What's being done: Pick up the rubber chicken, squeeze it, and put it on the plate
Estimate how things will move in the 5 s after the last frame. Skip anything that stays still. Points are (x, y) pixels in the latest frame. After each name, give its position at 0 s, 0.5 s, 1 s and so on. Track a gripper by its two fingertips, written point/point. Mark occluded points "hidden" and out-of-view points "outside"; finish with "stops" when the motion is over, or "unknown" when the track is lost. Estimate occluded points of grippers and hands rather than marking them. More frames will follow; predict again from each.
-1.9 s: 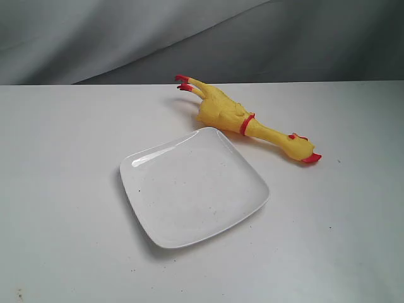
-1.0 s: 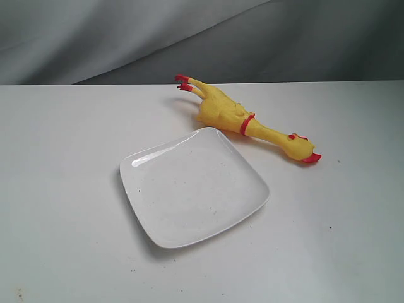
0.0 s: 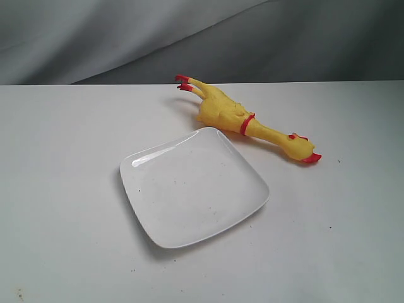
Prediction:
yellow rubber chicken: (242, 121) (242, 121) (242, 121) (242, 121) (246, 98) (264, 63) (253, 102) (229, 131) (226, 134) (226, 134) (225, 143)
robot's left gripper: outside outside outside outside outside outside outside outside outside outside outside/(94, 56)
robot's right gripper: outside (315, 73)/(315, 73) (259, 142)/(275, 125) (255, 144)/(269, 129) (262, 125)/(265, 122) (296, 68)/(299, 64) (299, 131)/(302, 126) (269, 164)/(272, 158) (268, 164)/(270, 158) (268, 164)/(270, 158) (268, 173)/(270, 168)

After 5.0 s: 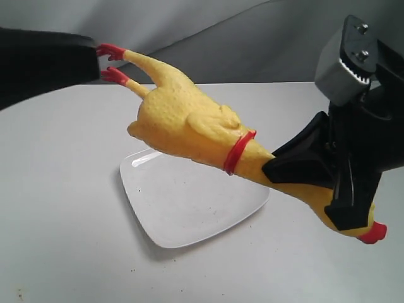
yellow rubber chicken: (225, 143) (232, 133) (231, 143) (220, 159) (203, 177) (196, 186) (198, 190) (205, 194) (206, 200) (201, 197) (199, 194)
robot's left gripper: outside/(94, 56) (129, 53)/(140, 124) (63, 21)/(95, 86) (108, 123)/(107, 181) (152, 151)/(140, 215) (163, 118)/(156, 209) (162, 128)/(149, 209) (159, 129)/(153, 186) (161, 169)/(156, 222) (168, 150)/(167, 238) (170, 173)/(171, 210)
robot's right gripper: (268, 173)/(270, 168) (269, 155)/(271, 150) (265, 164)/(267, 159) (236, 190)/(237, 185) (229, 200)/(230, 194) (229, 200)/(230, 194) (230, 206)/(231, 200) (229, 202)/(231, 196) (235, 214)/(236, 207) (233, 205)/(234, 198) (232, 199)/(233, 193)

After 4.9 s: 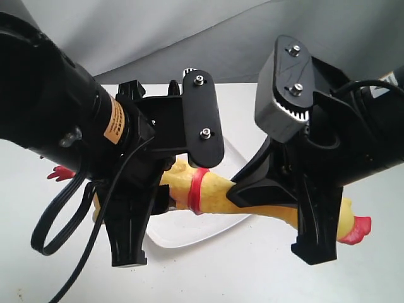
yellow rubber chicken: (199, 194) (199, 192) (199, 191) (199, 191) (199, 191) (199, 190) (198, 189) (197, 188) (193, 187) (199, 189) (204, 180)
robot's left gripper: (170, 172)/(171, 211) (165, 158)/(167, 215) (158, 149)/(166, 214) (162, 166)/(166, 201) (157, 138)/(168, 224) (163, 165)/(167, 201) (157, 146)/(164, 211) (156, 150)/(162, 201) (156, 159)/(161, 199) (149, 131)/(163, 214) outside/(114, 90)
robot's right gripper: (232, 199)/(233, 193) (231, 199)/(232, 192) (233, 200)/(234, 194) (231, 193)/(232, 187) (233, 200)/(234, 194) (231, 192)/(232, 186) (231, 195)/(232, 190) (232, 195)/(233, 190) (230, 191)/(231, 186) (233, 198)/(234, 192) (218, 161)/(220, 157)

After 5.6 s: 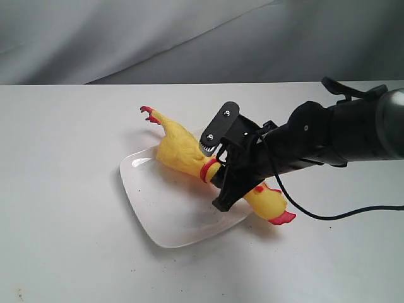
robot's right gripper: (215, 184)/(228, 165) (221, 118)/(226, 111) (311, 48)/(311, 48) outside outside stops

